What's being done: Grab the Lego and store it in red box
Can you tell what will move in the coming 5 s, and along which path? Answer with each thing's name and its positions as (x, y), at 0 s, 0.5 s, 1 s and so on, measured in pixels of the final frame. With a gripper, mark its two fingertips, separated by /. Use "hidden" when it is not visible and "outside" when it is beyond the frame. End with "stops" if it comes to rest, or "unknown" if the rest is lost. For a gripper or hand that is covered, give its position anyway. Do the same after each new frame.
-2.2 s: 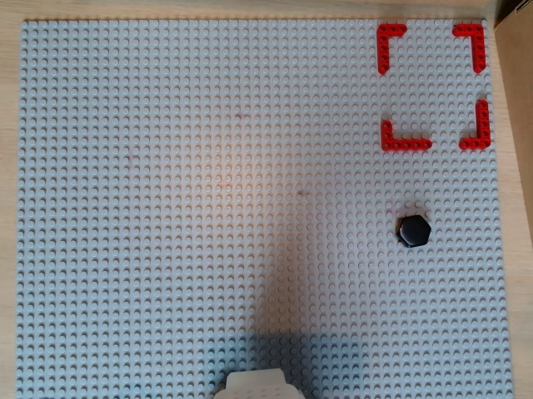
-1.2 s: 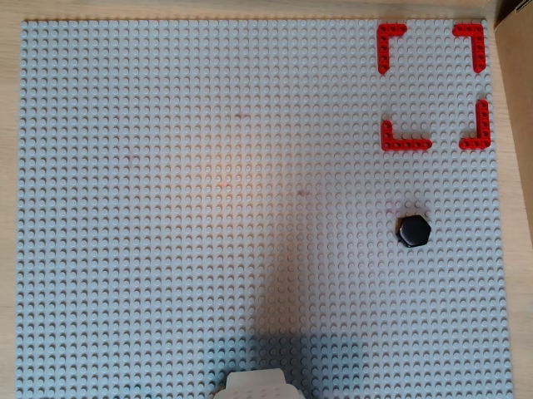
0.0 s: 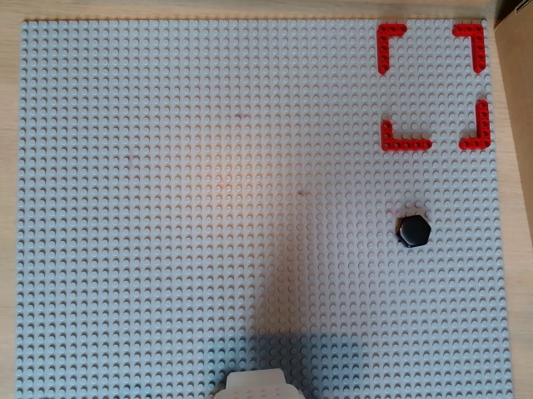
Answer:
white robot gripper: outside outside outside (323, 161)/(347, 171) (354, 180)/(379, 191) (384, 199)/(410, 211) (407, 214)/(435, 227) (400, 213)/(434, 230) (392, 211)/(433, 233) (391, 214)/(434, 237) (396, 219)/(431, 239)

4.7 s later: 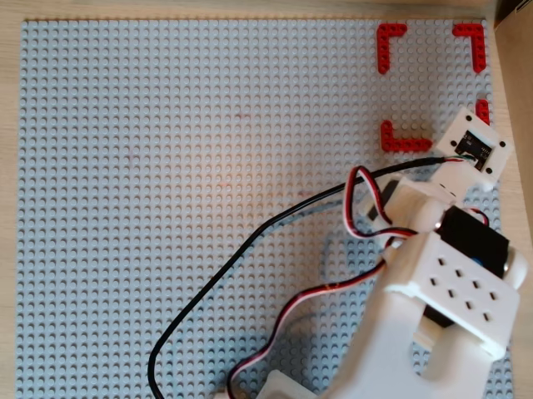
white robot gripper: (393, 217)/(434, 239) (397, 221)/(429, 239) (406, 213)/(434, 229) (417, 197)/(446, 213) (429, 180)/(458, 197) (429, 155)/(458, 171) (426, 129)/(454, 144) (429, 124)/(457, 139) (433, 119)/(461, 134) (444, 120)/(472, 135) (455, 120)/(483, 136)

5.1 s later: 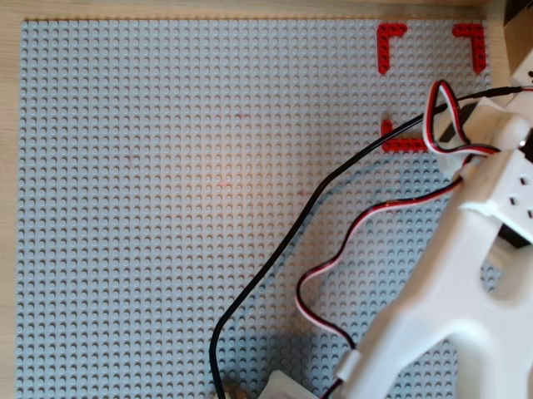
white robot gripper: (457, 121)/(486, 136) (385, 103)/(419, 116) (390, 103)/(425, 117) (395, 103)/(432, 119) (383, 116)/(418, 132) (344, 149)/(376, 160) (313, 175)/(341, 183) outside outside outside outside

